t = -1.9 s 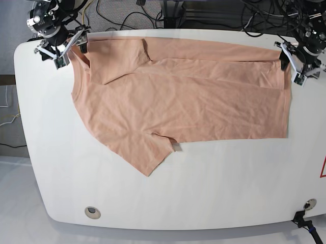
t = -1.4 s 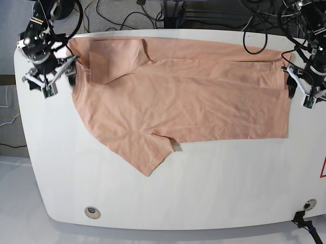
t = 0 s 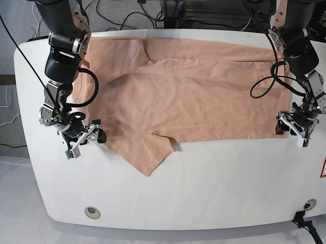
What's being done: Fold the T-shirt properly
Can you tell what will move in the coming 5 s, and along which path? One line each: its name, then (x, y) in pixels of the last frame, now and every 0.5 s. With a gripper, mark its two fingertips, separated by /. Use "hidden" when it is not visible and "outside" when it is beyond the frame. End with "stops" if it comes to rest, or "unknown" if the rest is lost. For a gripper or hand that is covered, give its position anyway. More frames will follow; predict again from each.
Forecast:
peach T-shirt: (174, 95) (174, 95) (174, 95) (174, 95) (174, 95) (174, 95) (174, 95) (174, 95) (175, 91) (175, 86) (176, 80)
robot's left gripper: (291, 137)/(279, 136) (290, 143)/(278, 142) (290, 142)/(278, 142) (283, 140)/(271, 138) (293, 140)/(281, 139) (293, 134)/(281, 134) (286, 135)/(274, 134) (283, 136)/(271, 135) (277, 136)/(276, 136) (280, 140)/(279, 139) (287, 124)/(286, 124)
robot's right gripper: (104, 145)/(87, 147) (115, 139)/(99, 141) (114, 136)/(105, 138) (110, 136)/(109, 136) (110, 135)/(109, 136) (110, 135)/(109, 136) (110, 135)/(109, 136) (110, 135)/(109, 136) (110, 135)/(109, 136) (102, 134)/(101, 135) (95, 114)/(94, 115)

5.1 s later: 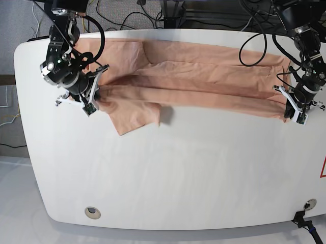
peach T-shirt: (176, 79) (174, 75) (173, 72) (173, 72) (173, 72) (173, 71) (174, 70) (174, 69) stops
robot's left gripper: (288, 120)/(288, 120) (290, 102)/(290, 102) (303, 101)/(289, 96) (299, 120)/(285, 114) (300, 121)/(285, 115) (299, 121)/(285, 115) (299, 121)/(285, 115) (297, 118)/(282, 112) (294, 118)/(280, 112) (294, 118)/(280, 112) (290, 119)/(276, 112)
robot's right gripper: (97, 103)/(96, 104) (101, 76)/(100, 77) (107, 72)/(90, 83) (116, 114)/(98, 122) (126, 114)/(110, 119) (144, 106)/(128, 113) (130, 107)/(130, 107) (136, 72)/(136, 72) (131, 41)/(130, 41) (133, 28)/(123, 37) (136, 49)/(127, 59)

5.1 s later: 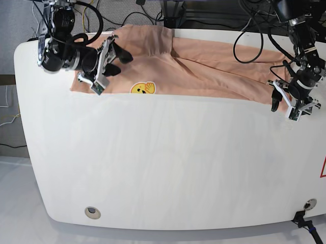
robot's left gripper: (289, 119)/(275, 112) (271, 88)/(270, 88) (282, 108)/(282, 108) (301, 111)/(287, 109) (295, 110)/(278, 109) (290, 111)/(274, 110) (289, 114)/(287, 114) (296, 97)/(293, 97) (303, 116)/(287, 115) (289, 109)/(275, 110) (282, 110)/(282, 110)
robot's right gripper: (131, 60)/(121, 70) (124, 72)/(124, 72) (121, 68)/(121, 68) (122, 65)/(122, 65) stops

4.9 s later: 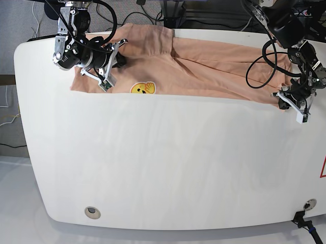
robot's left gripper: (282, 109)/(282, 109) (287, 109)/(287, 109) (281, 93)/(281, 93) (291, 110)/(291, 110) (303, 121)/(290, 118) (292, 116)/(280, 115) (293, 113)/(278, 112) (293, 111)/(278, 111) (285, 110)/(285, 110) (290, 108)/(290, 108) (289, 93)/(288, 93)

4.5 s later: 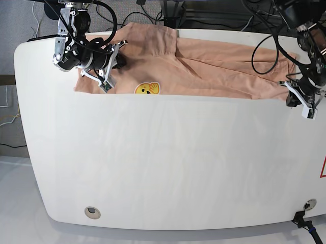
peach T-shirt: (179, 66) (181, 64) (182, 62) (182, 62) (183, 62) (184, 64) (181, 75) (182, 92) (182, 94) (178, 94) (176, 94)
robot's left gripper: (290, 107)/(290, 107) (290, 92)/(289, 92) (303, 89)/(301, 88) (316, 84)/(307, 80) (270, 73)/(268, 72) (268, 69)/(268, 69) (265, 81)/(265, 81) (267, 99)/(267, 99) (269, 103)/(269, 103) (285, 119)/(285, 119) (312, 112)/(298, 110)
robot's right gripper: (124, 66)/(124, 66) (124, 66)/(124, 66) (124, 67)/(124, 67) (124, 68)/(124, 68) (125, 70)/(125, 70) (131, 70)/(130, 70) (125, 80)/(125, 80) (126, 96)/(126, 96) (125, 100)/(125, 100) (122, 106)/(122, 106) (144, 108)/(144, 108)

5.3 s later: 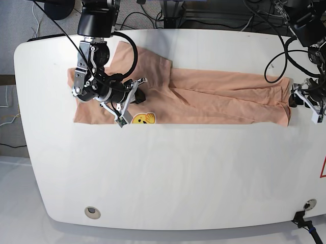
peach T-shirt: (176, 94) (176, 94) (176, 94) (176, 94) (176, 94) (168, 94) (157, 93) (150, 92) stops
robot's left gripper: (306, 109)/(292, 108) (300, 105)/(287, 104) (289, 104)/(277, 103) (283, 106)/(271, 105) (277, 104)/(275, 104) (273, 115)/(271, 115) (231, 116)/(230, 115) (193, 115)/(191, 114) (186, 115)/(177, 108) (187, 125)/(177, 117) (215, 120)/(206, 113)

